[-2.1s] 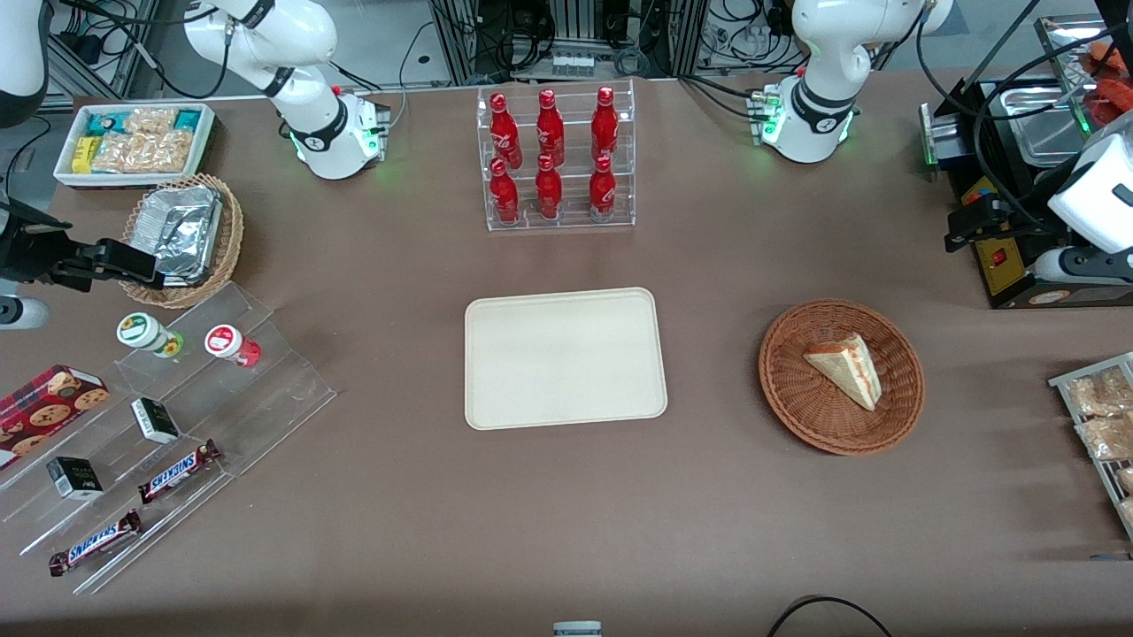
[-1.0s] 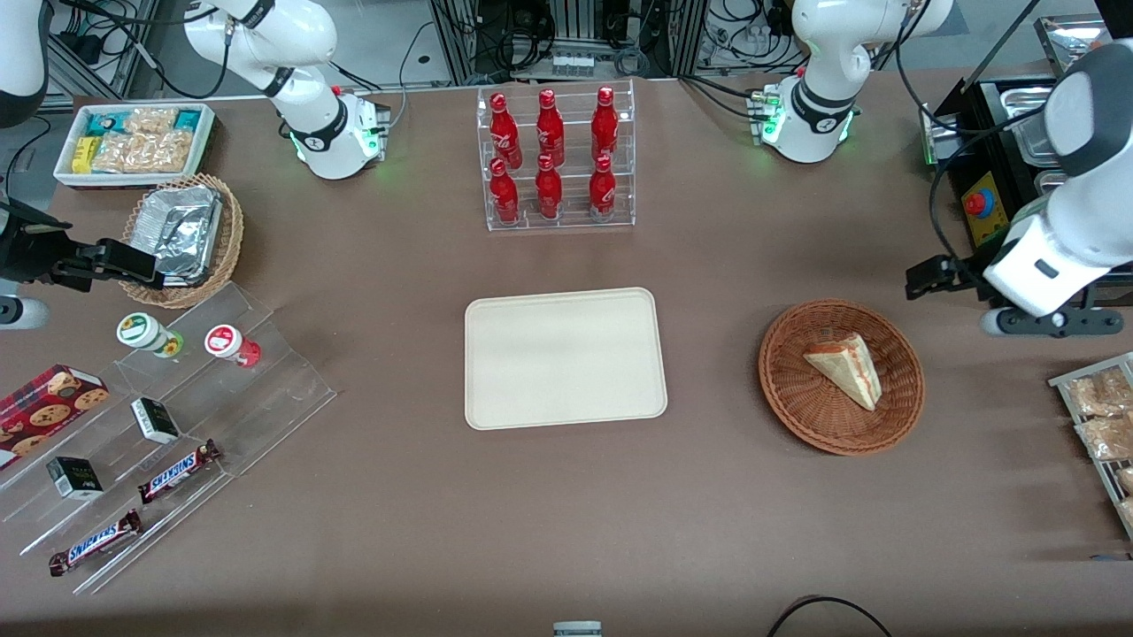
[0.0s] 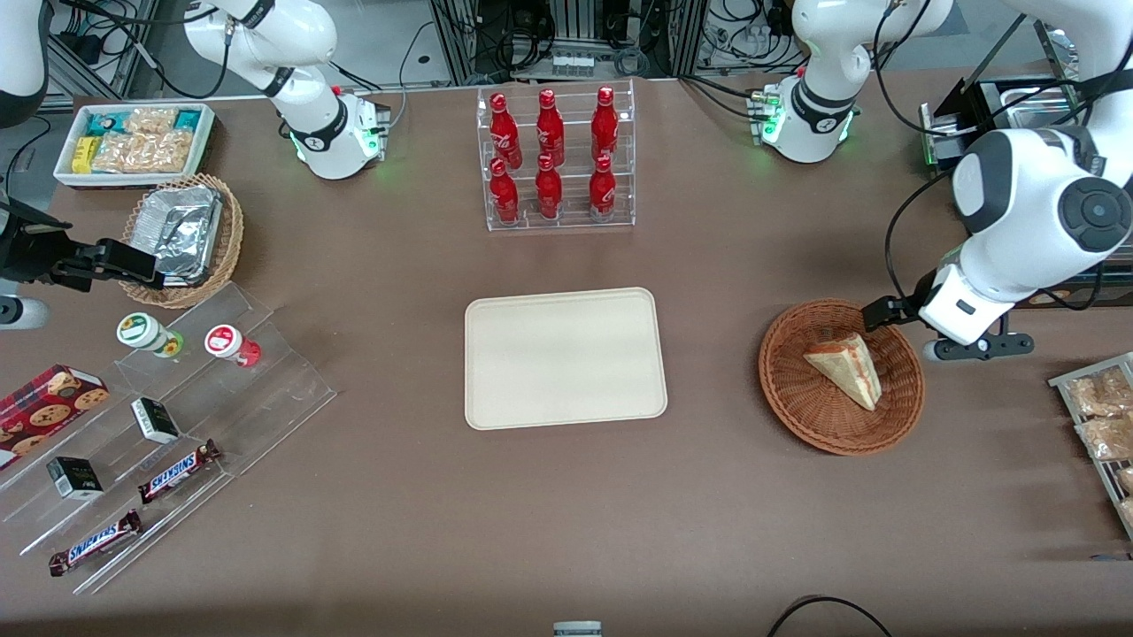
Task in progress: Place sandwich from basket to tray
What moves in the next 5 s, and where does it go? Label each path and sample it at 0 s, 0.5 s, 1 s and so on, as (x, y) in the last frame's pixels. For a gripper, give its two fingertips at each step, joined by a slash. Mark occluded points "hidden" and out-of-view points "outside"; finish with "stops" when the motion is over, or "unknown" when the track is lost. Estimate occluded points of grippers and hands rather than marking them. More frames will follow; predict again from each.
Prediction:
triangular sandwich: (846, 368) (846, 368) (846, 368) (846, 368) (846, 368) (846, 368) (847, 370) (841, 369) (783, 370) (696, 369) (618, 366)
gripper: (869, 327)/(924, 322) (861, 339)/(908, 321) (858, 356)/(893, 326) (848, 366)/(878, 332) (829, 374)/(858, 340) (830, 373)/(857, 340) (836, 364)/(848, 350) (844, 351)/(850, 346) (776, 349)/(784, 345) (684, 339)/(692, 337) (612, 335)/(620, 334)

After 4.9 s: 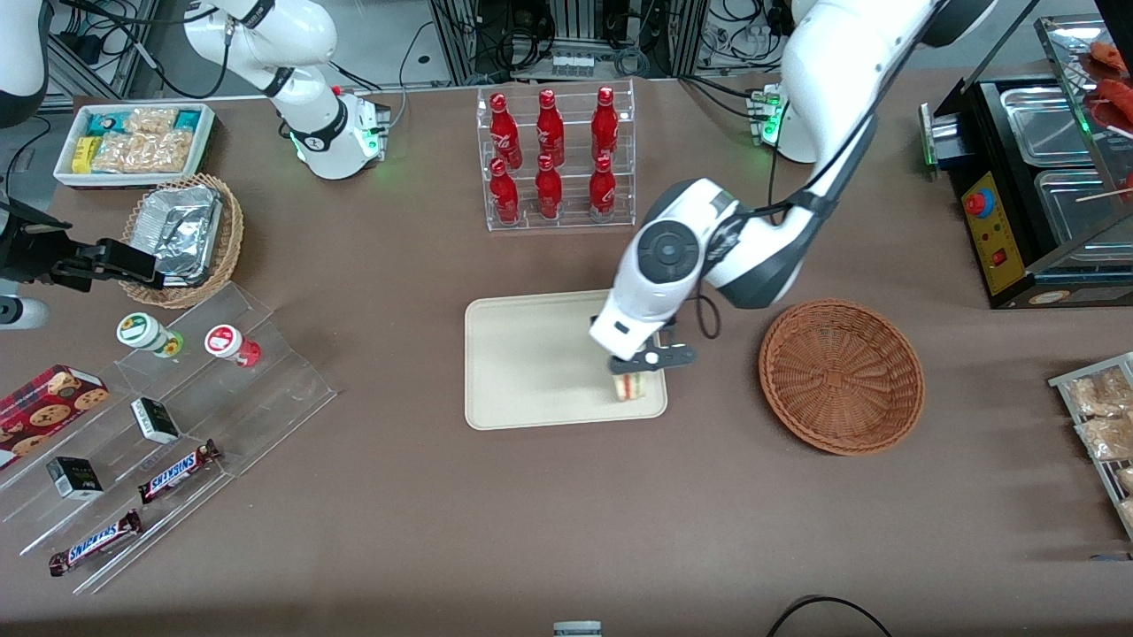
triangular sandwich: (627, 366) (581, 363) (567, 363) stops
gripper: (623, 336)/(631, 334) (575, 330)/(583, 329) (561, 334)/(569, 333) (566, 333)/(574, 332) (568, 335)/(576, 333) (563, 338)/(575, 335) (543, 345)/(587, 335) (547, 347)/(599, 336) (610, 366)/(666, 351) (686, 373)/(745, 363) (786, 367)/(850, 368)

